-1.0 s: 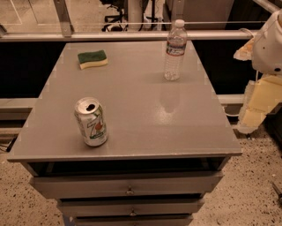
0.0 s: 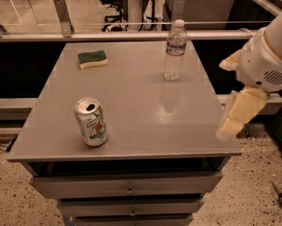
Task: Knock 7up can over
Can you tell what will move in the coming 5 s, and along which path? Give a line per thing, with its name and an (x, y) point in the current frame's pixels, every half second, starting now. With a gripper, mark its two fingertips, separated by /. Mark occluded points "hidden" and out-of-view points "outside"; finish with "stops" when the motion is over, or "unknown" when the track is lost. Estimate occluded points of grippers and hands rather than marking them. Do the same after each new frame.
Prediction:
7up soda can: (91, 122) (91, 122) (91, 122) (91, 122) (91, 122) (91, 122) (91, 122) (88, 116) (85, 110) (87, 94) (96, 90)
robot gripper: (222, 136)/(221, 65) (178, 137)/(186, 71) (141, 134)/(157, 71) (135, 135)/(153, 71) (124, 137)/(145, 74) (104, 138)/(130, 79) (83, 138)/(114, 84) (77, 129)/(110, 80) (71, 119)/(106, 75) (69, 100)/(106, 63) (77, 99)/(113, 64)

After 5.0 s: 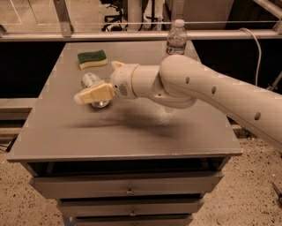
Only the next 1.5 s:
7up soda can: (96, 90) (106, 86) (130, 79) (151, 72)
robot gripper: (77, 99)/(113, 64) (106, 107)/(136, 67) (127, 111)/(154, 68) (140, 114)/(165, 68)

